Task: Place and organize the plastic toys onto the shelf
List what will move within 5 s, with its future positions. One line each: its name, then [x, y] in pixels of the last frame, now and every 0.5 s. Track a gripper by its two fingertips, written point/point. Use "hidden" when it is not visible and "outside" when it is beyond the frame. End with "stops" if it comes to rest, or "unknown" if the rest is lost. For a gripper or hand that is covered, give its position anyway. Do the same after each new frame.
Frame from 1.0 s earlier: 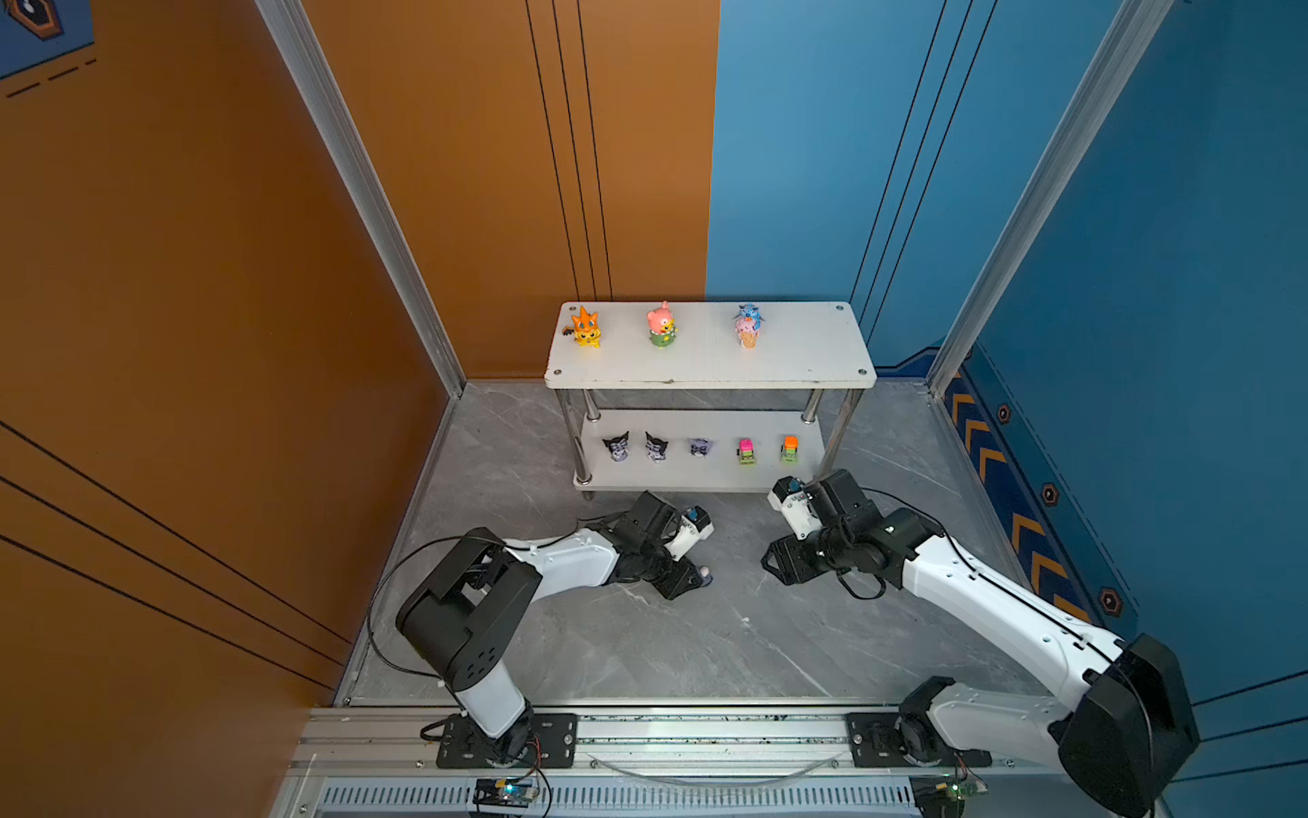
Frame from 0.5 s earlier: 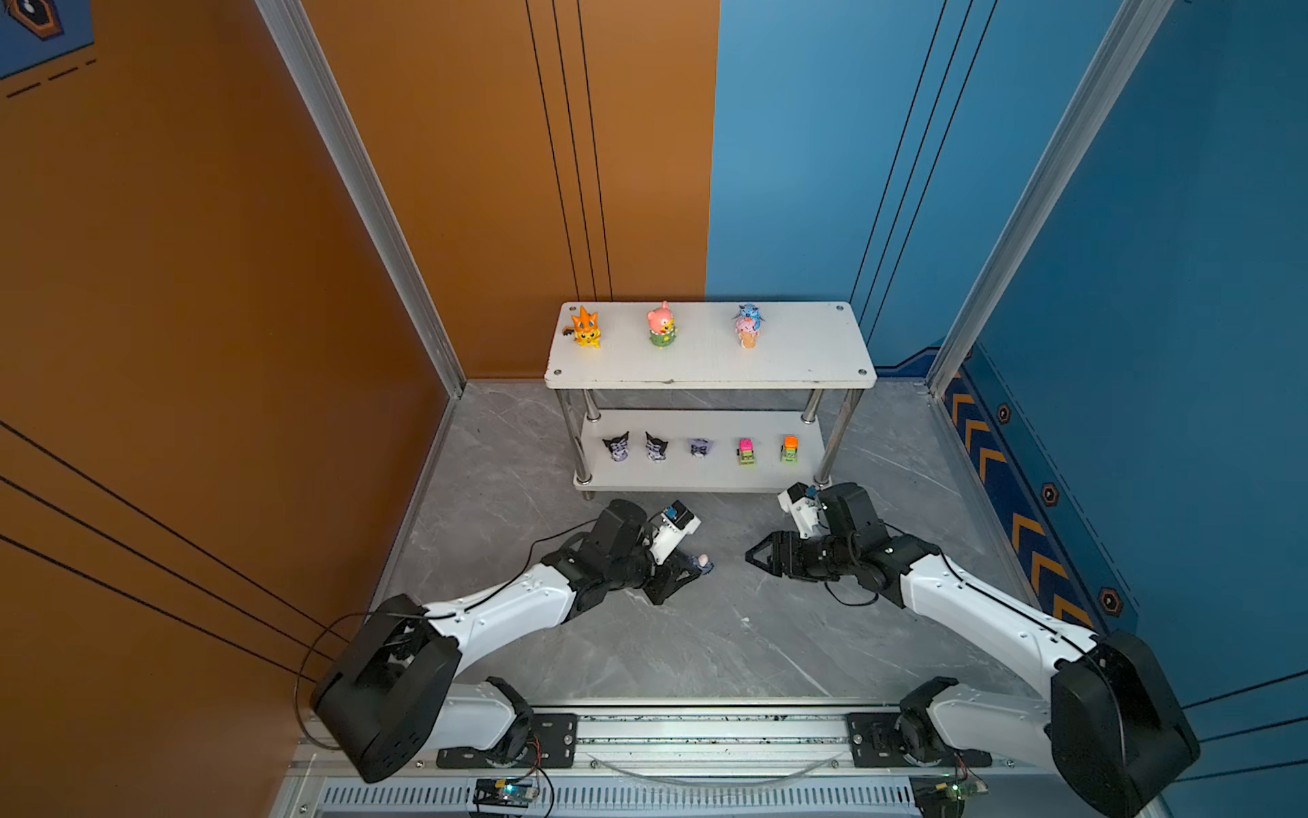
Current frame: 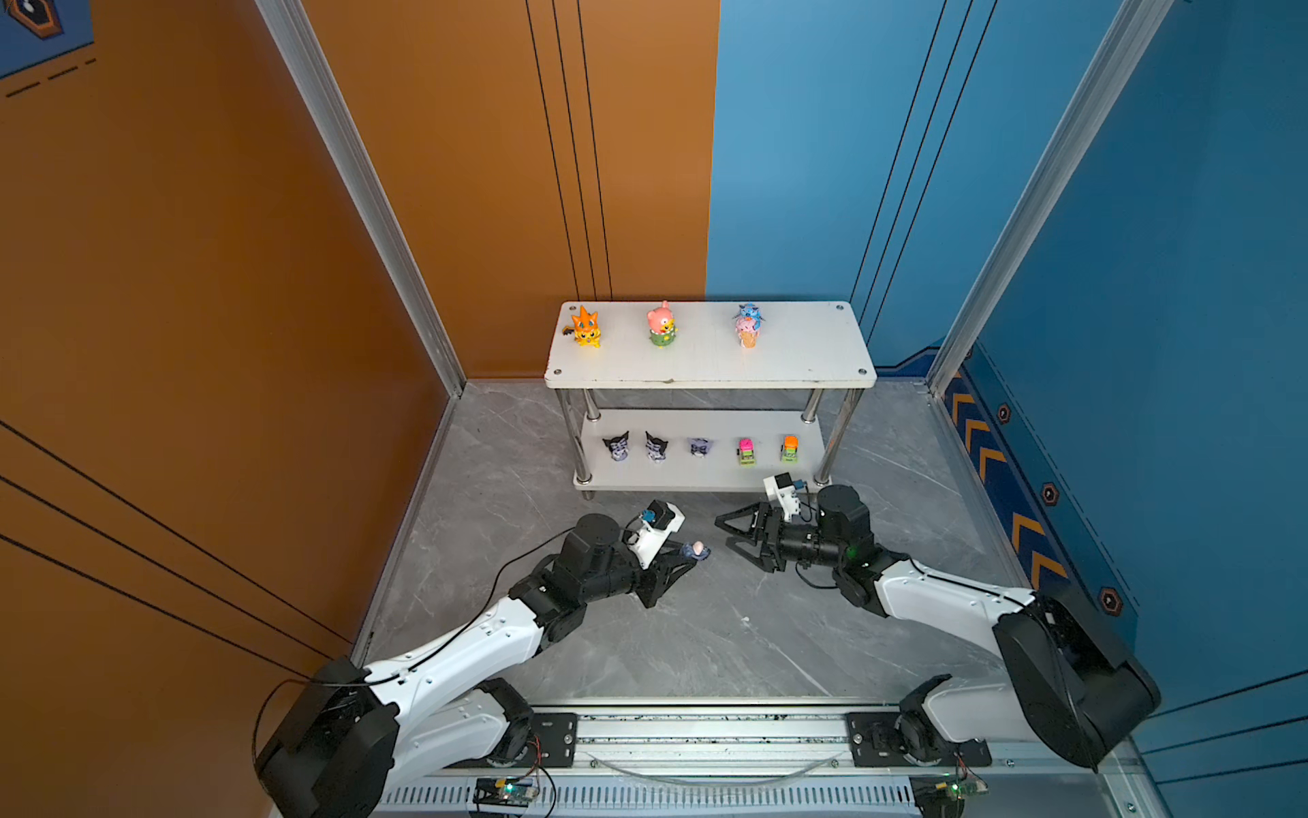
small blue-grey toy figure: [693, 550] [688, 543] [685, 539] [680, 538] [679, 538] [679, 538] [721, 526] hidden hidden hidden hidden
robot's left gripper: [686, 550]/[696, 562] [682, 541]/[692, 554] [675, 536]/[685, 549] [671, 534]/[682, 546] [670, 532]/[681, 544] [668, 530]/[684, 548] [659, 520]/[690, 555] stops
robot's right gripper: [716, 523]/[726, 543] [693, 515]/[692, 537] [685, 530]/[684, 550] [680, 536]/[679, 554] [677, 533]/[676, 546] [676, 532]/[676, 543] [712, 528]/[726, 529] [789, 530]/[807, 520] [807, 441]/[824, 422] [818, 387]/[835, 367] [816, 355]/[833, 338]

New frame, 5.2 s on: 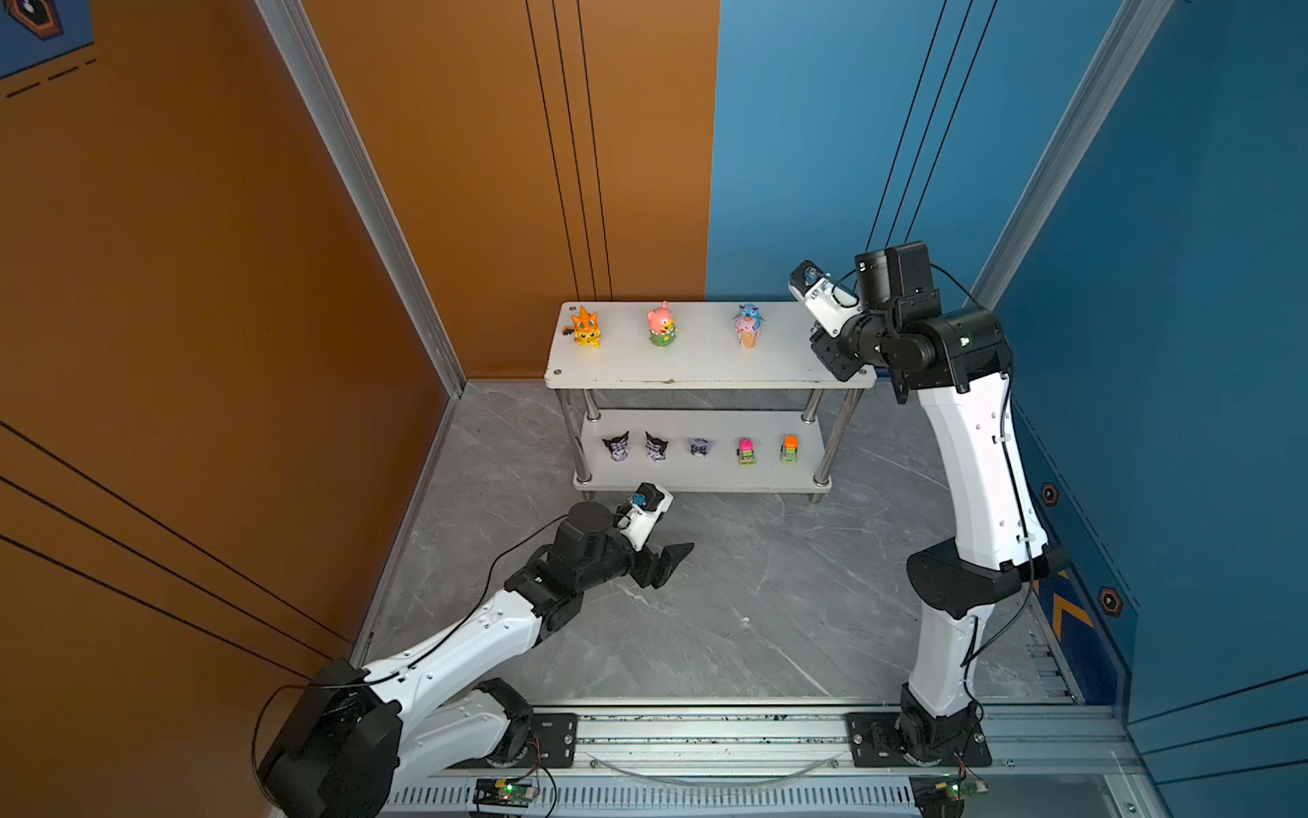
robot's left gripper: [662, 515]/[691, 545] [661, 514]/[690, 543] [661, 515]/[690, 543] [661, 514]/[689, 542] [661, 512]/[689, 539] [662, 512]/[690, 539] [661, 510]/[689, 538] [595, 500]/[638, 519] [512, 526]/[572, 526] [461, 550]/[519, 532] [484, 522]/[537, 511]
robot's right gripper: [817, 342]/[835, 325] [808, 345]/[825, 329] [810, 343]/[827, 327] [805, 344]/[822, 328] [803, 345]/[829, 323] [804, 342]/[838, 318] [836, 309]/[876, 289] [923, 421]/[975, 422] [884, 529]/[944, 542] [882, 522]/[936, 539] [860, 498]/[912, 509]

